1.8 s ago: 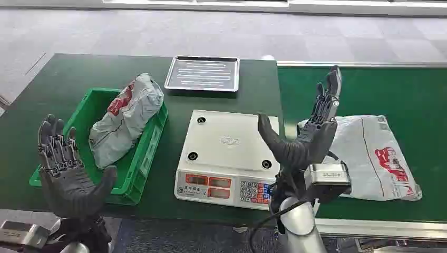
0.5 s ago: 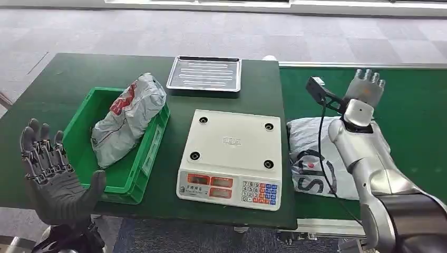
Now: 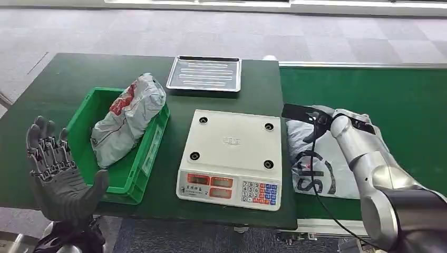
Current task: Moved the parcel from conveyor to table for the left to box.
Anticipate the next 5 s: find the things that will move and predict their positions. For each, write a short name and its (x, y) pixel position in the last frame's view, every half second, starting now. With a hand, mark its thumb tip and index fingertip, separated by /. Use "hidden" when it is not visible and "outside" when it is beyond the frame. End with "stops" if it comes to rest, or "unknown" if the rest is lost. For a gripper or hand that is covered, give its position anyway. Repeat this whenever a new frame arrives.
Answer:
left robot hand: (103, 173)/(64, 131) (98, 175)/(59, 135) (93, 177)/(53, 139) (91, 178)/(50, 140) (91, 175)/(52, 138) (91, 173)/(52, 135) (92, 173)/(52, 134) (85, 175)/(41, 138) (84, 175)/(40, 138) (87, 177)/(44, 138) (89, 178)/(46, 137)
right robot hand: (307, 140)/(314, 108) (300, 143)/(296, 113) (319, 141)/(317, 108) (342, 148)/(337, 115) (352, 176)/(336, 143) (348, 197)/(326, 162) (341, 206)/(318, 170) (349, 183)/(339, 149) (371, 183)/(357, 149) (371, 192)/(359, 159) (366, 199)/(355, 166)

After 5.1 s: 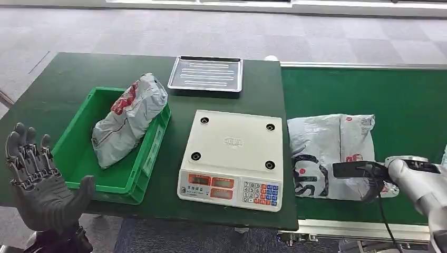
long grey parcel with red print: (446, 161) (443, 163) (440, 166) (437, 168) (433, 171) (430, 173) (427, 175) (425, 176) (422, 178) (420, 179) (418, 180)
left robot hand: (89, 178)/(47, 137) (83, 184)/(37, 140) (76, 188)/(27, 143) (65, 190)/(6, 147) (62, 189)/(4, 146) (66, 188)/(10, 143) (71, 186)/(16, 140) (71, 186)/(16, 141) (71, 187)/(15, 142) (70, 187)/(13, 142) (68, 188)/(11, 143)
right robot hand: (365, 200)/(354, 166) (348, 183)/(342, 156) (334, 169)/(332, 147) (342, 145)/(353, 119) (335, 130)/(351, 96) (323, 147)/(336, 117) (312, 165)/(321, 137) (309, 165)/(320, 138) (307, 174)/(317, 148) (308, 174)/(316, 150) (311, 164)/(318, 143)

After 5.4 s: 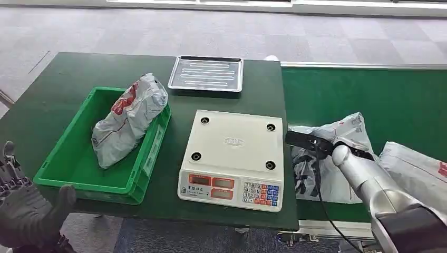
flat grey parcel with black SF logo: (335, 161) (366, 92) (353, 70) (266, 100) (217, 136) (216, 143) stops
long grey parcel with red print: (417, 181) (414, 182) (411, 183) (407, 184) (404, 184) (400, 184) (395, 185) (389, 186) (382, 186) (377, 186) (372, 186)
left robot hand: (67, 188)/(9, 144) (62, 190)/(3, 150) (68, 185)/(10, 144) (86, 175)/(34, 132) (101, 168)/(55, 124) (104, 166)/(59, 124) (110, 154)/(58, 116) (151, 130)/(110, 85) (198, 132)/(194, 87) (215, 144)/(226, 109) (218, 149)/(227, 125)
right robot hand: (313, 155)/(319, 138) (342, 87)/(355, 67) (332, 51)/(345, 30) (255, 78)/(263, 57) (199, 116)/(198, 86) (191, 120)/(190, 73) (257, 87)/(353, 33) (331, 60)/(442, 67) (360, 49)/(446, 100) stops

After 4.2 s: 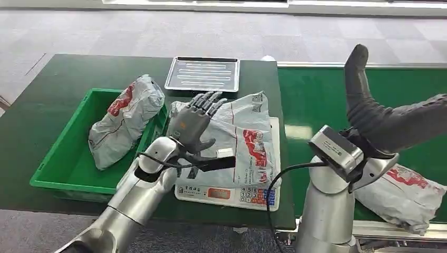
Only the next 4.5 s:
flat grey parcel with black SF logo: (216, 143) (216, 142) (216, 141) (216, 139) (203, 131) (148, 107) (93, 83) (101, 89) (124, 103) (138, 112)
long grey parcel with red print: (379, 186) (375, 186) (370, 186) (365, 186) (358, 186) (352, 185) (346, 184) (343, 184) (340, 185) (338, 185)
left robot hand: (213, 141)/(226, 100) (216, 146)/(227, 115) (220, 151)/(228, 131) (221, 152)/(227, 141) (206, 140)/(212, 128) (159, 114)/(156, 103) (111, 89)/(101, 77) (122, 95)/(106, 78) (148, 110)/(127, 86) (164, 118)/(139, 90)

